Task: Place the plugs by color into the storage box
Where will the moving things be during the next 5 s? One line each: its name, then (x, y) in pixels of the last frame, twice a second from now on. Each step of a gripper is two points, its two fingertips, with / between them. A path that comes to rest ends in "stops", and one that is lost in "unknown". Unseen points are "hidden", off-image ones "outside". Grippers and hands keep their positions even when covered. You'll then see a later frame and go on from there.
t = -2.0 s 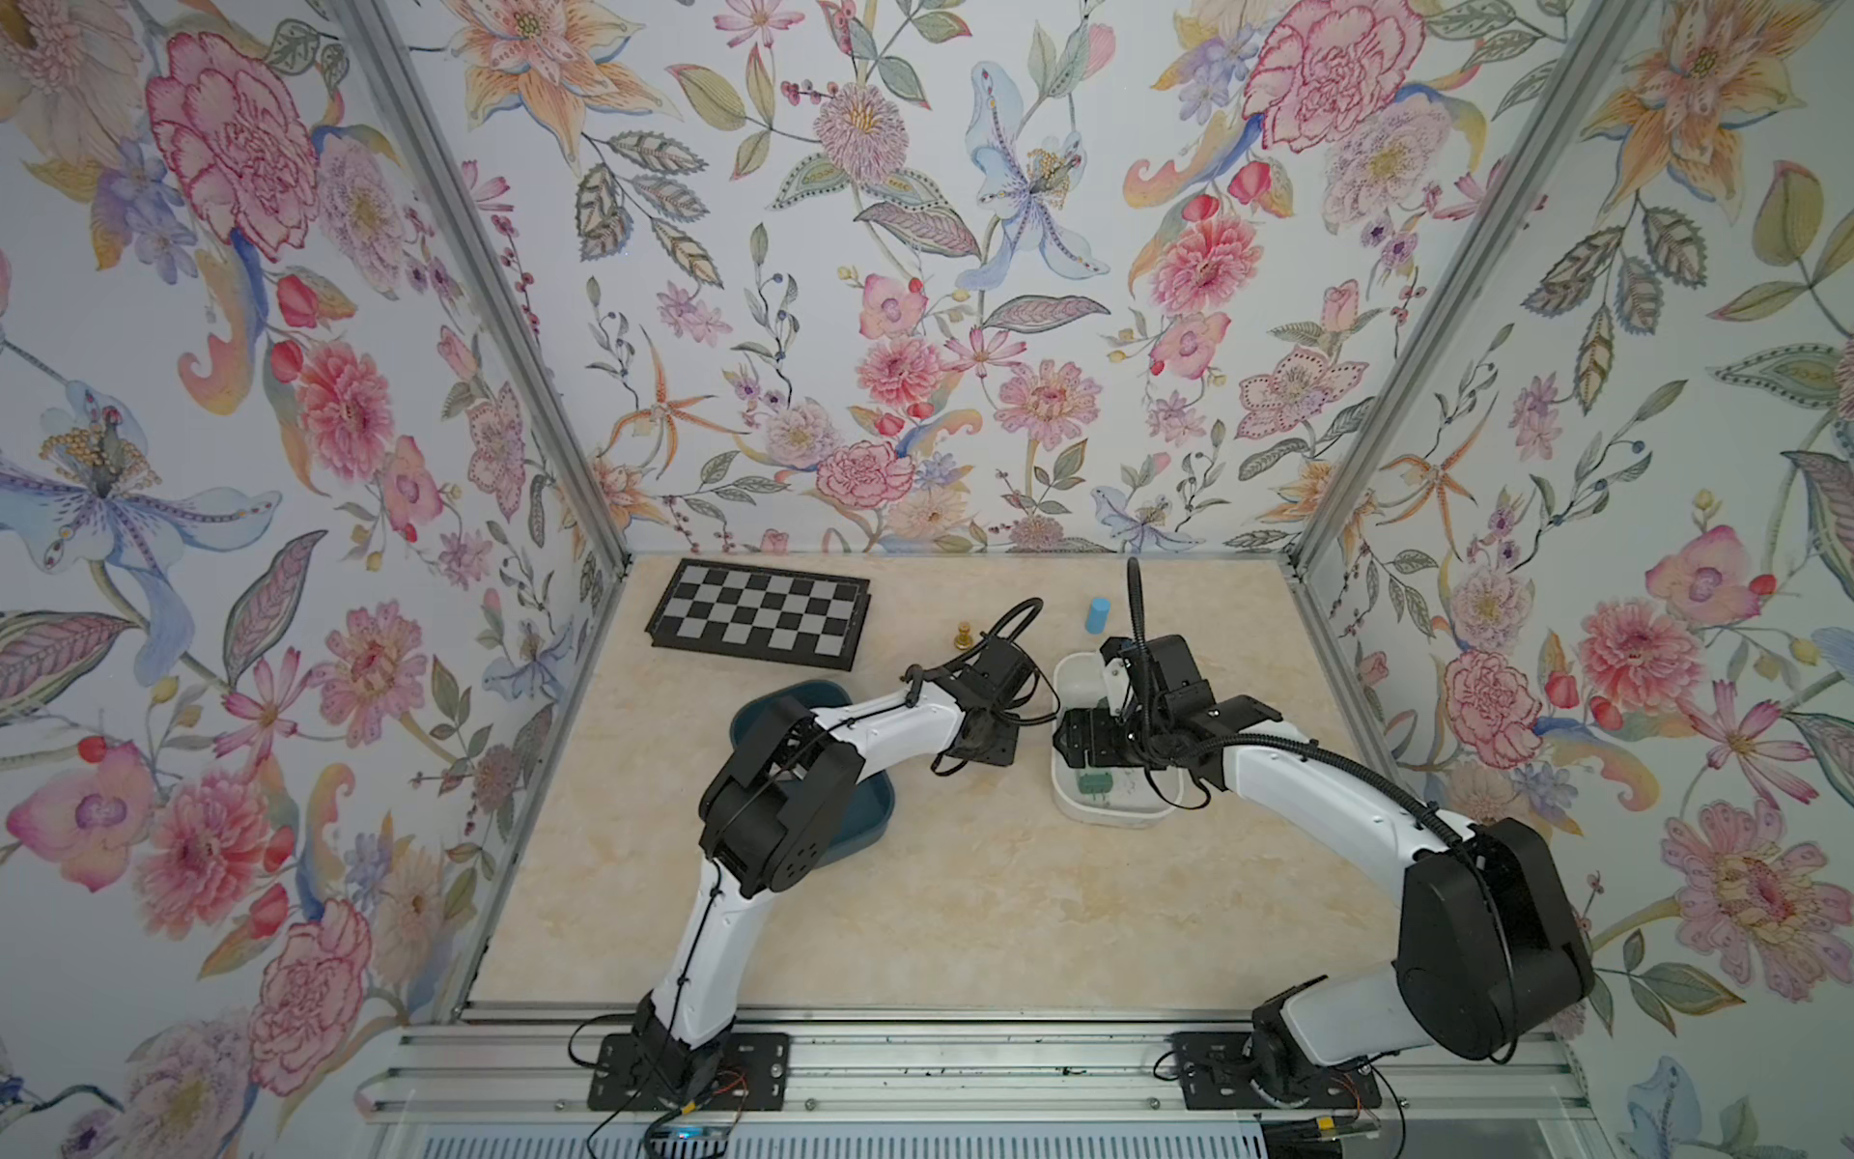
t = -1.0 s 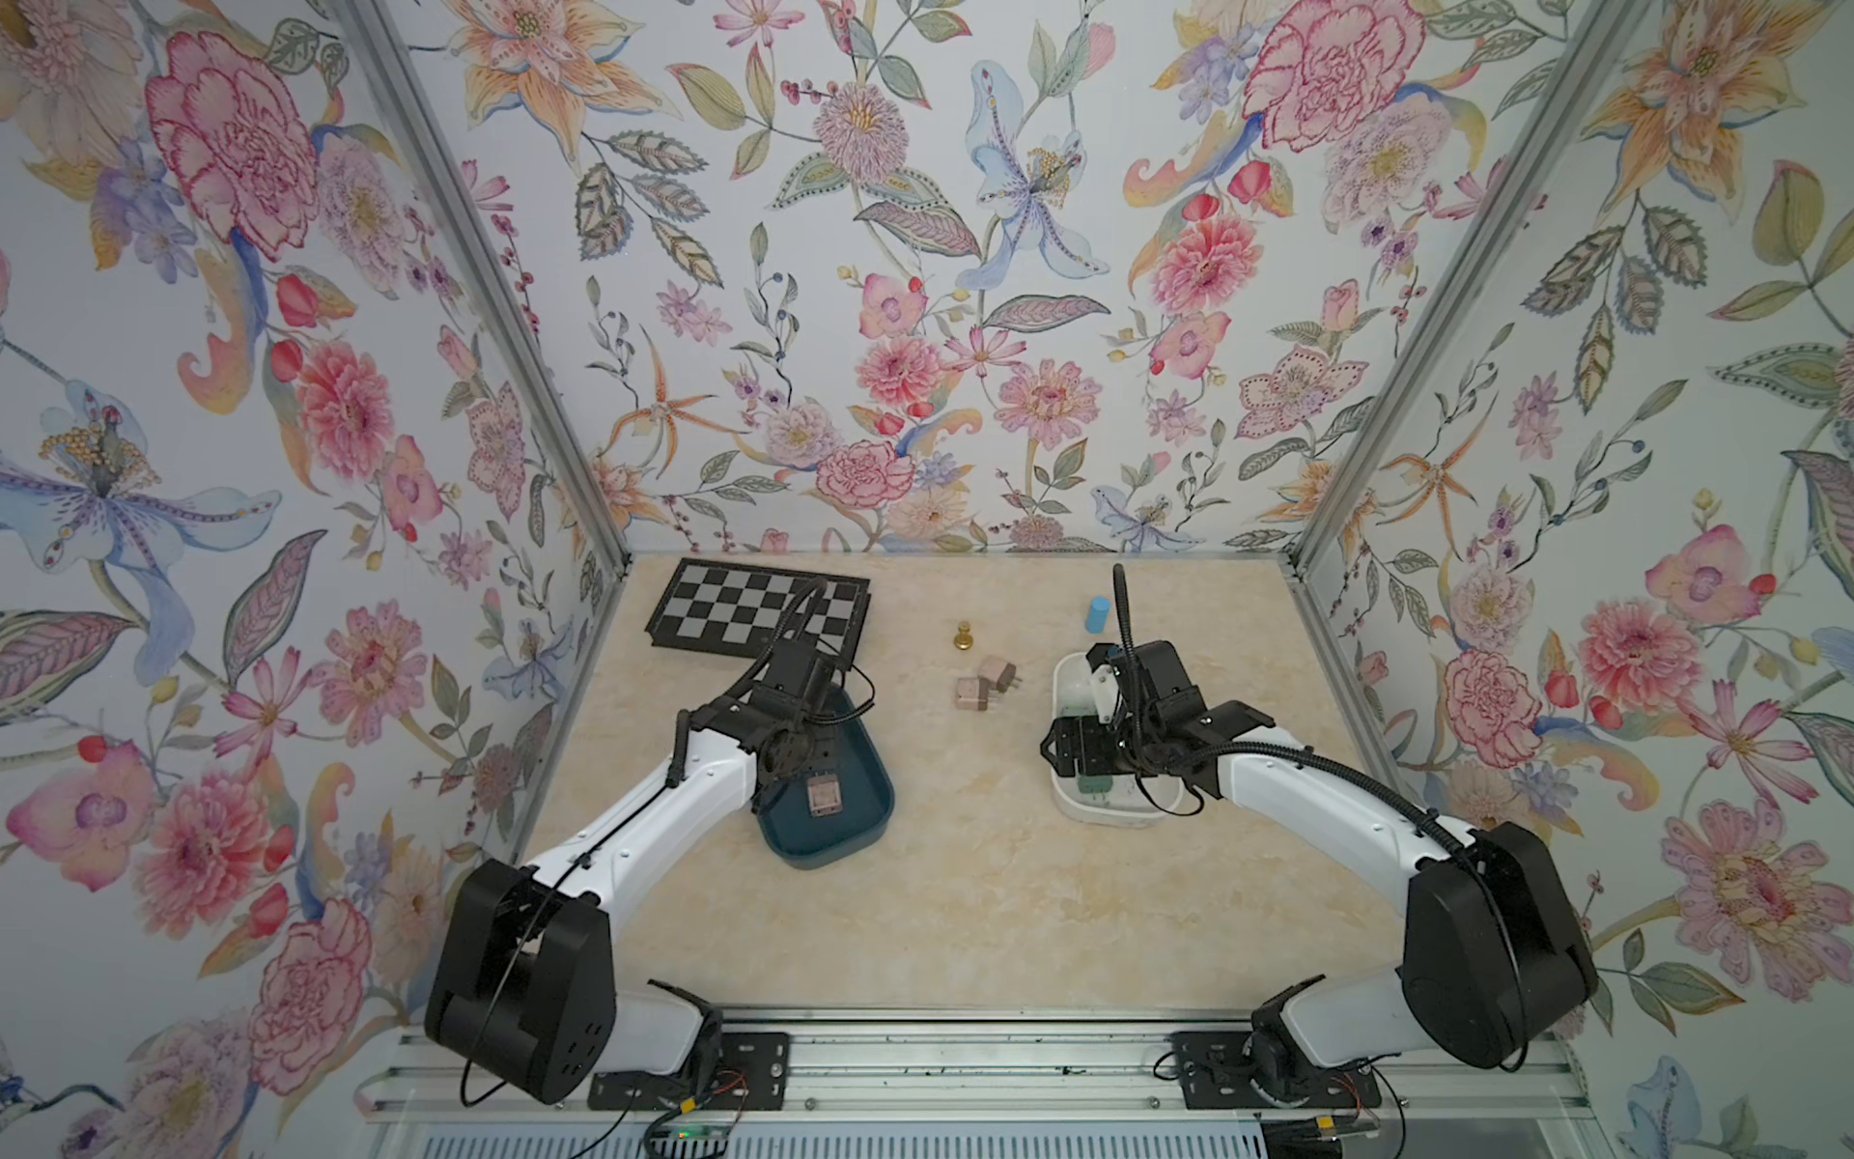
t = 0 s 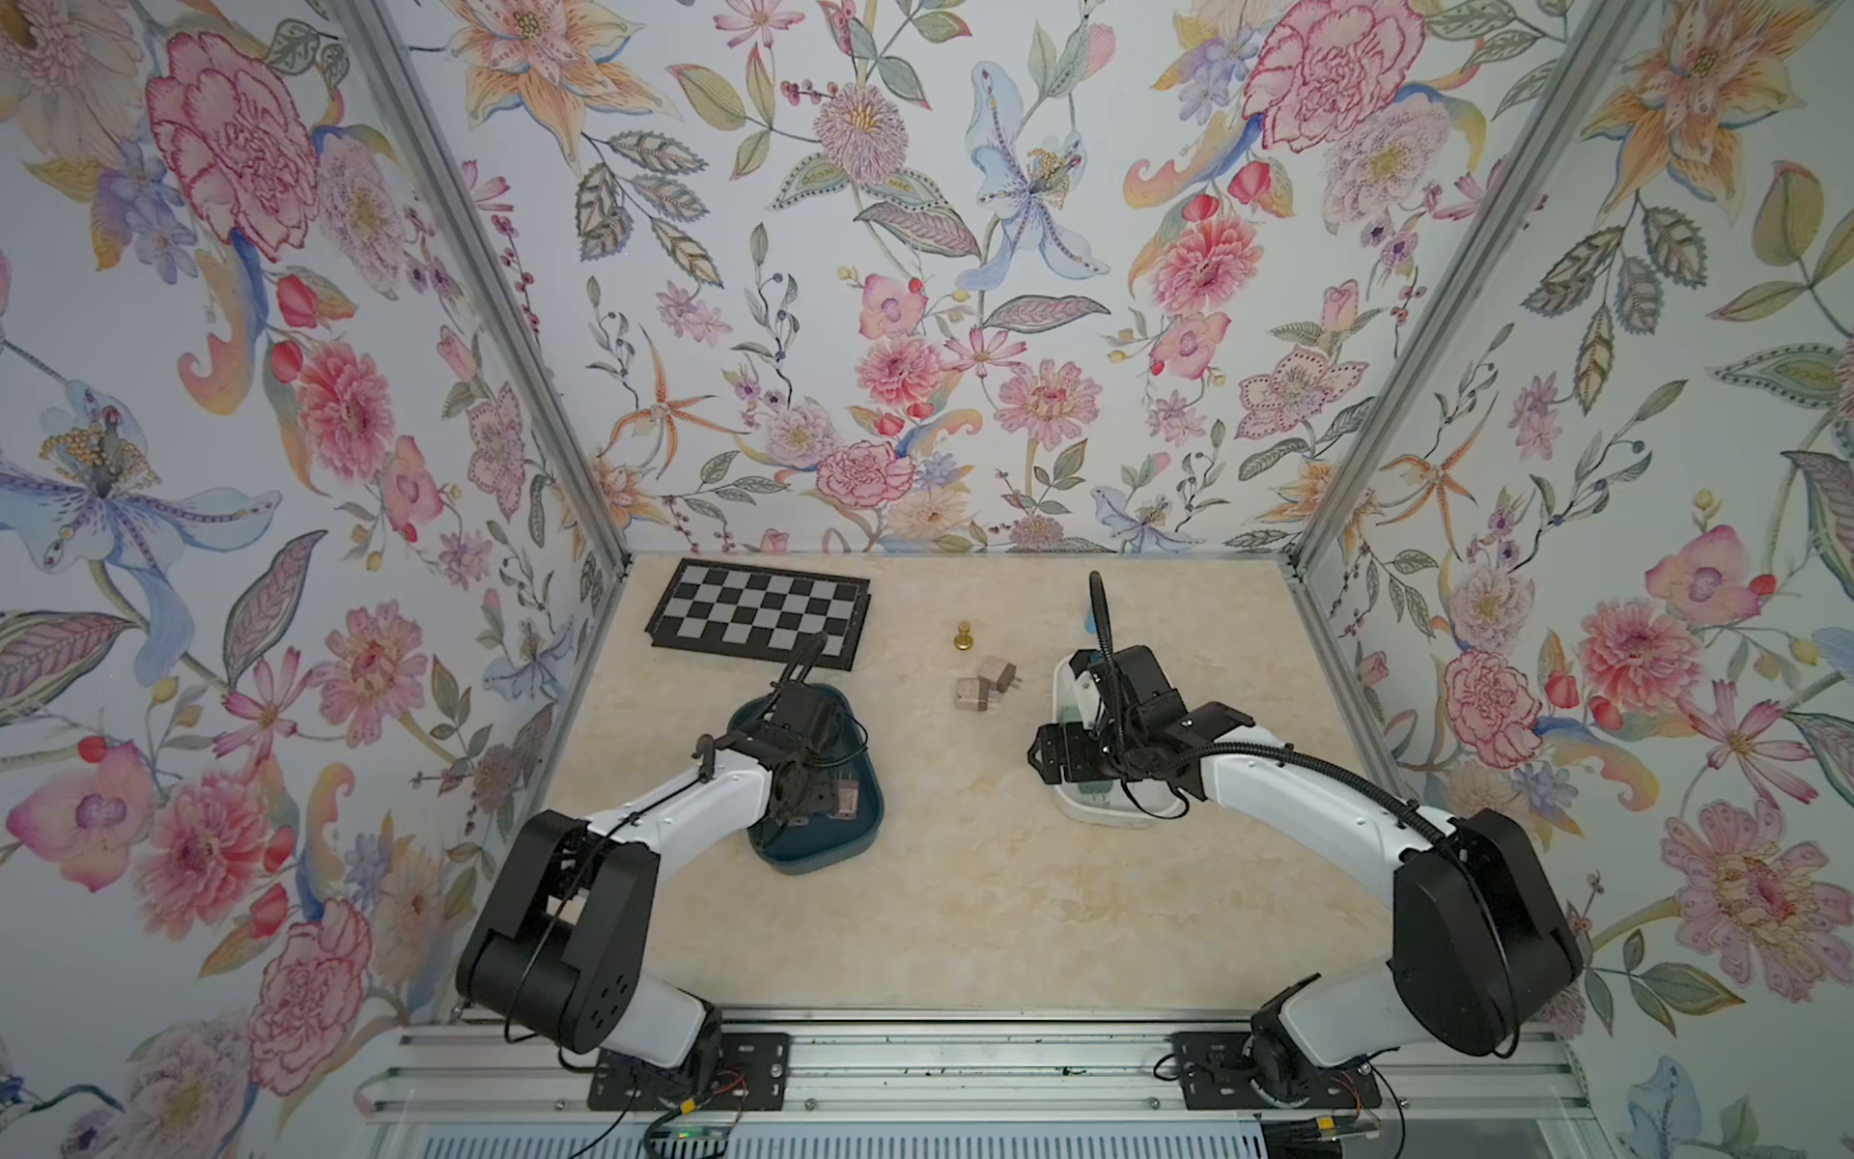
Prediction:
teal storage box: (805, 777) (805, 779) (805, 779) (805, 779) (805, 779) (805, 779) (805, 779) (805, 779) (805, 779) (853, 784) (863, 785)
pink plug: hidden (791, 806) (791, 806) (791, 806) (791, 806) (791, 806) (791, 806) (791, 806) (791, 806) (834, 810) (843, 811)
pink plug: (840, 797) (840, 800) (840, 800) (840, 800) (840, 800) (840, 800) (840, 800) (840, 800) (840, 800) (886, 817) (895, 820)
left gripper: (782, 817)/(814, 811) (782, 774)/(820, 762) (765, 759)/(776, 733) (771, 775)/(784, 746) (776, 788)/(791, 756) (779, 793)/(793, 761) (782, 796)/(796, 765) (782, 797)/(797, 765) (791, 800)/(800, 768) (844, 790)/(850, 761) (822, 767)/(826, 732)
right gripper: (1040, 777)/(1028, 750) (1037, 768)/(1025, 742) (997, 736)/(985, 710) (974, 726)/(964, 700) (954, 719)/(946, 693) (928, 731)/(919, 705) (919, 746)/(908, 720) (923, 724)/(907, 698) (930, 719)/(913, 695) (956, 723)/(939, 700) (925, 761)/(904, 740)

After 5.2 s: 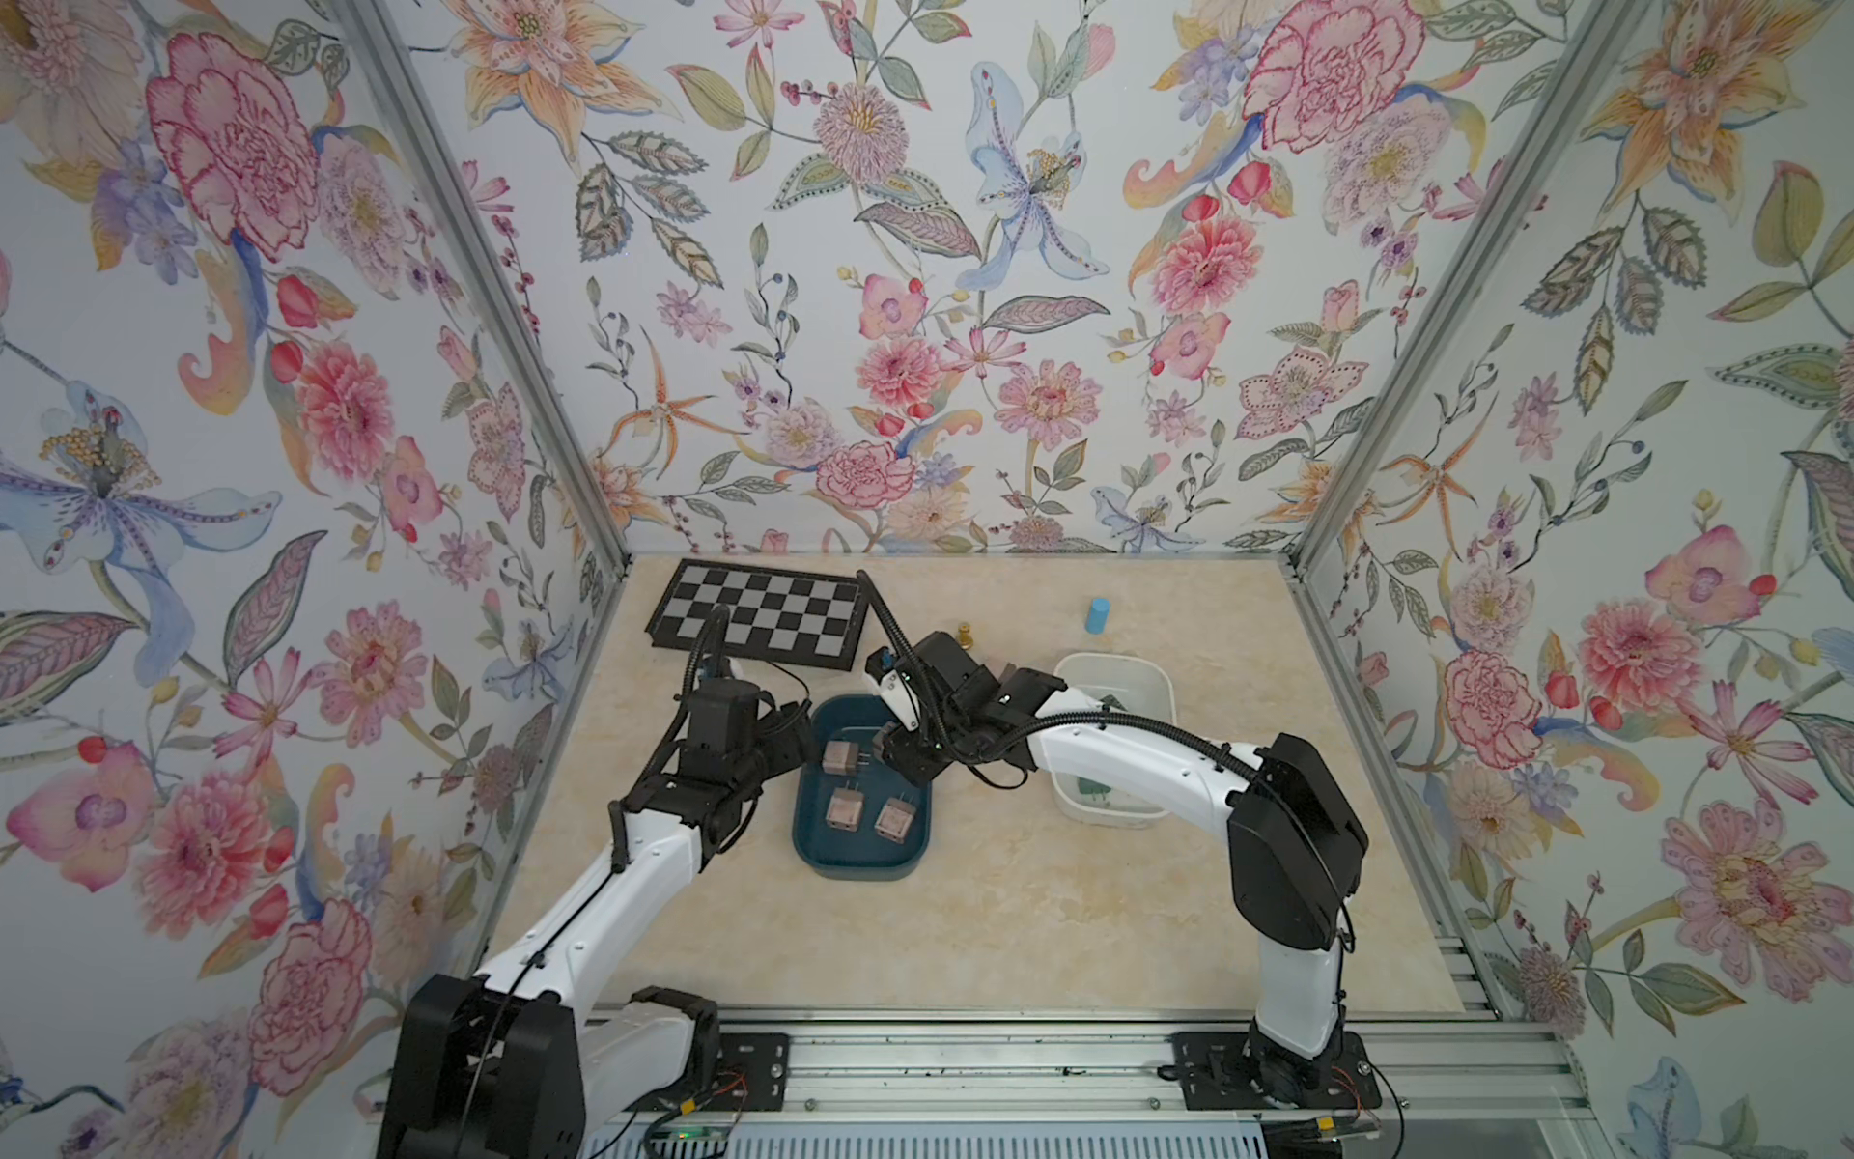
left gripper: (805, 756)/(808, 719) (794, 786)/(788, 742) stops
right gripper: (907, 779)/(884, 759) (887, 795)/(864, 775) (882, 787)/(860, 766) (916, 724)/(899, 698) (977, 674)/(962, 651) (978, 677)/(962, 653) (981, 691)/(963, 670) (972, 693)/(953, 671) (953, 713)/(932, 690) (924, 763)/(902, 742) (934, 770)/(913, 747)

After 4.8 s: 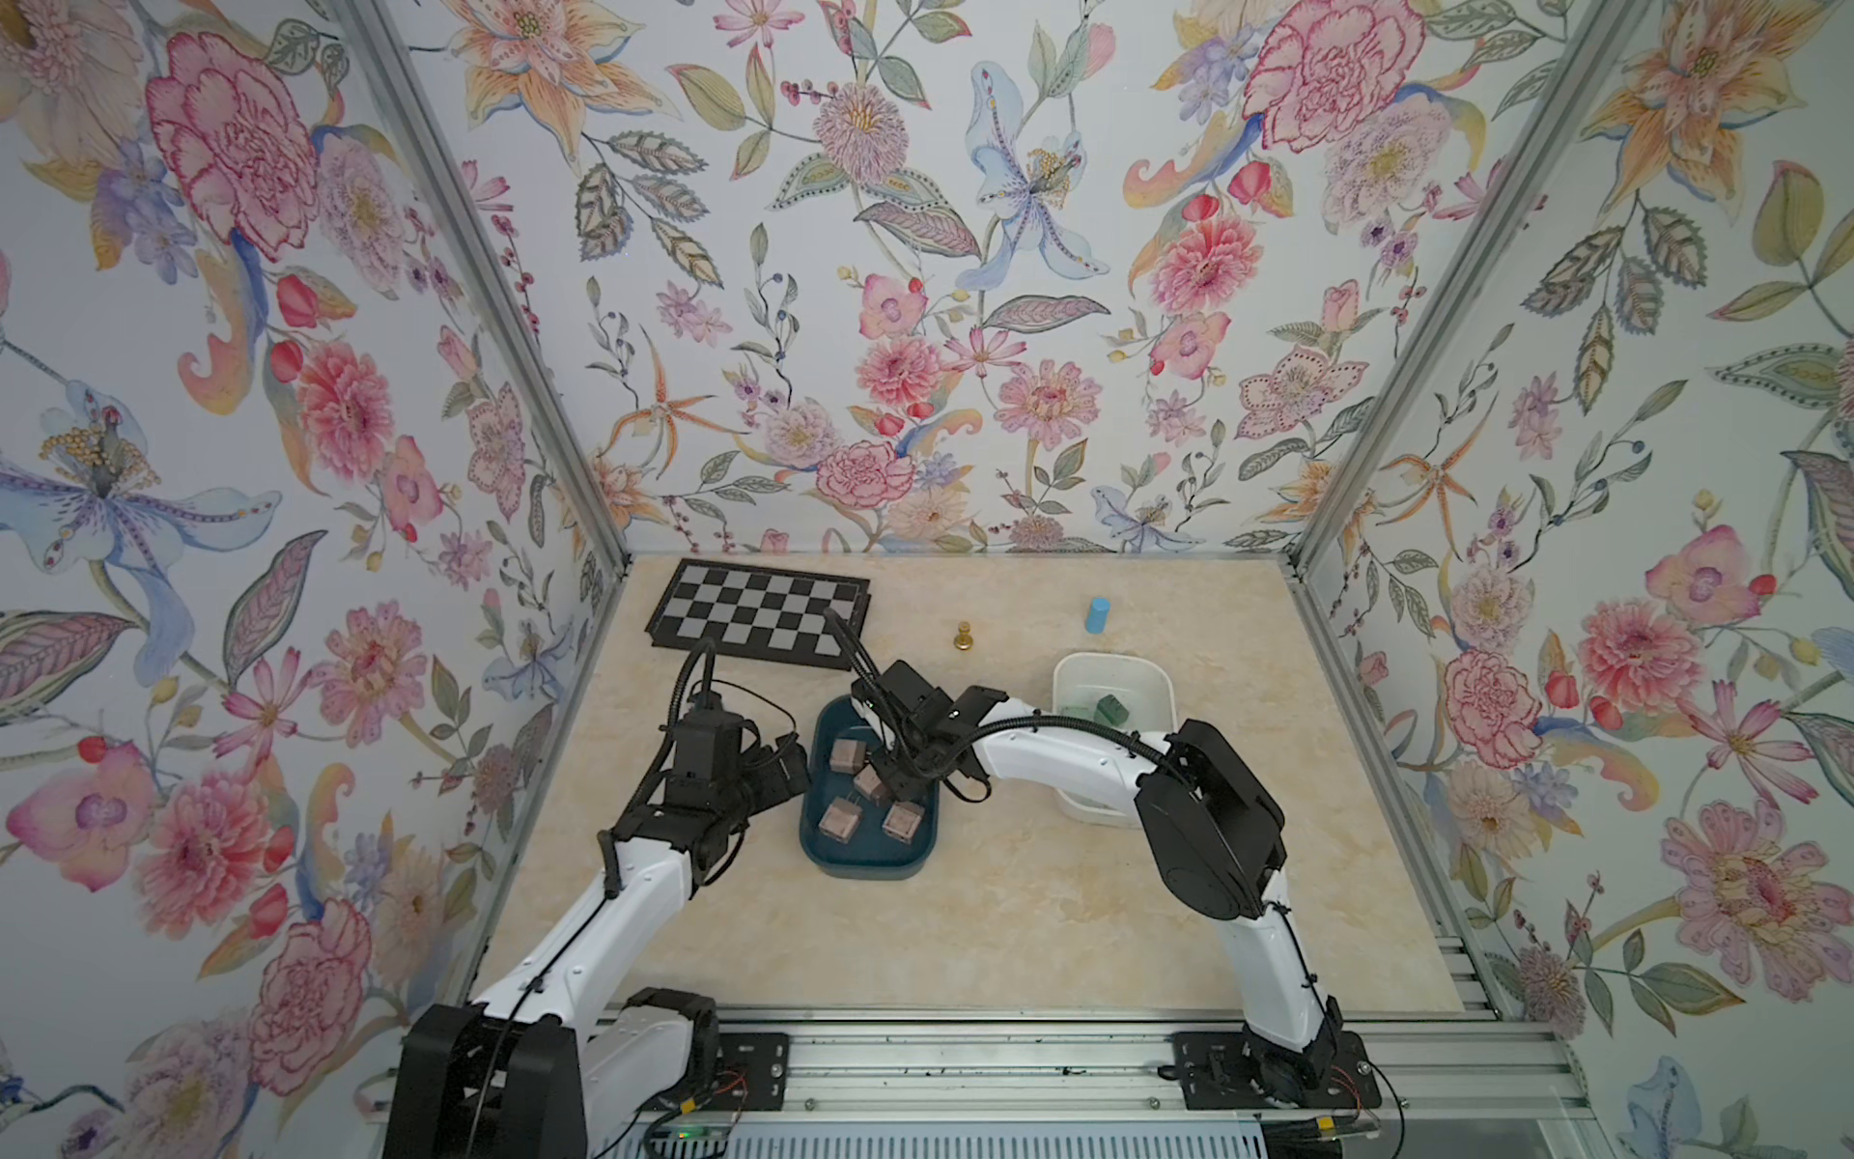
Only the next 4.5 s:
white storage box: (1115, 736) (1115, 736) (1110, 736) (1081, 738) (1043, 742) stops
left gripper: (808, 782)/(800, 736) (806, 782)/(795, 736) (805, 782)/(793, 736) (803, 782)/(791, 736) (794, 781)/(773, 735) (729, 753)/(657, 729) (727, 727)/(643, 716) (742, 701)/(655, 701) stops
right gripper: (907, 794)/(884, 774) (975, 734)/(958, 707) (1120, 694)/(1115, 666) (1116, 729)/(1110, 707) (1083, 739)/(1078, 717) (1149, 722)/(1150, 687) (1167, 744)/(1171, 702) (1173, 777)/(1179, 727) stops

